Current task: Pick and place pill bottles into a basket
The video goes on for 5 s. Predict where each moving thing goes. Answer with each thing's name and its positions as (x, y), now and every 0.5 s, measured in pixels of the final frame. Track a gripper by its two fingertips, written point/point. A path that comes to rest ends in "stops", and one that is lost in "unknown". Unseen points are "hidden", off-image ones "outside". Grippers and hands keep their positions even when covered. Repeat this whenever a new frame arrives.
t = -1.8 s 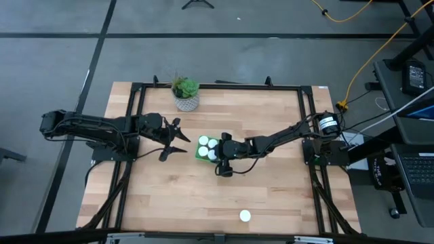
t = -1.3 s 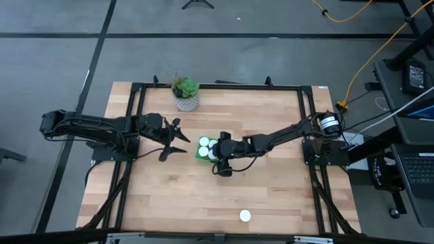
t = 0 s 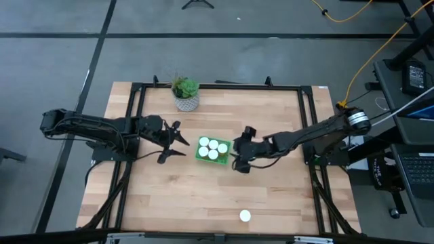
orange pill bottle with white cap: (245, 216) (245, 216) (245, 216) (245, 216) (245, 216) (245, 216) (245, 216) (245, 216) (245, 215) (243, 213) (236, 192)
robot's right gripper: (231, 154)/(234, 142) (242, 174)/(244, 160) (252, 206)/(253, 191) (256, 229)/(256, 212) (251, 225)/(252, 210) (248, 224)/(248, 209) (245, 222)/(246, 207) (243, 222)/(244, 207) (243, 220)/(244, 209) (242, 218)/(242, 207) (236, 197)/(236, 186)

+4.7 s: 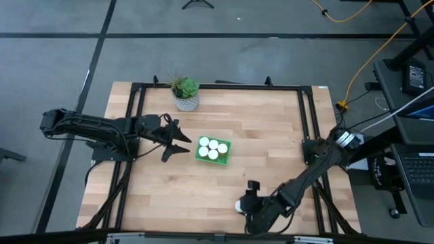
orange pill bottle with white cap: (241, 206) (233, 183) (229, 165) (227, 158) (224, 157) stops
robot's right gripper: (239, 213)/(239, 201) (232, 189)/(232, 178) (228, 171)/(228, 160) (226, 162)/(226, 152) stops

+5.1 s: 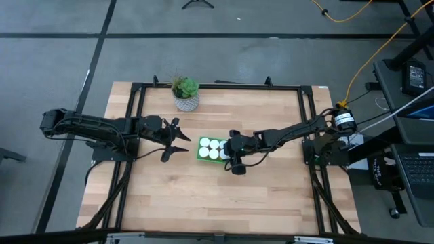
robot's left gripper: (191, 141)/(188, 150) (191, 141)/(188, 150) (191, 141)/(188, 150) (190, 141)/(188, 150) (190, 141)/(188, 150) (190, 141)/(188, 150) (190, 141)/(188, 150) (191, 141)/(188, 150) (191, 141)/(189, 151) (191, 143)/(190, 148) (183, 136)/(183, 136)
robot's right gripper: (223, 160)/(223, 151) (223, 160)/(223, 151) (223, 161)/(222, 152) (223, 161)/(222, 152) (223, 162)/(222, 151) (222, 163)/(222, 150) (220, 163)/(220, 150) (223, 157)/(223, 145) (235, 145)/(237, 133) (245, 141)/(246, 139) (251, 134)/(251, 134)

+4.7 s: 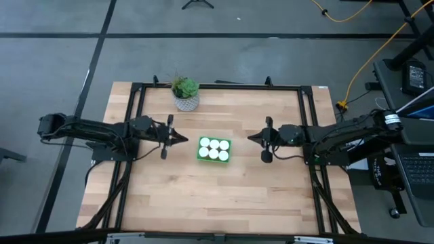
robot's left gripper: (189, 141)/(189, 141) (179, 133)/(179, 133) (176, 130)/(176, 130) stops
robot's right gripper: (248, 139)/(248, 139) (254, 130)/(254, 130) (267, 127)/(267, 127) (276, 131)/(276, 131) (272, 132)/(272, 132) stops

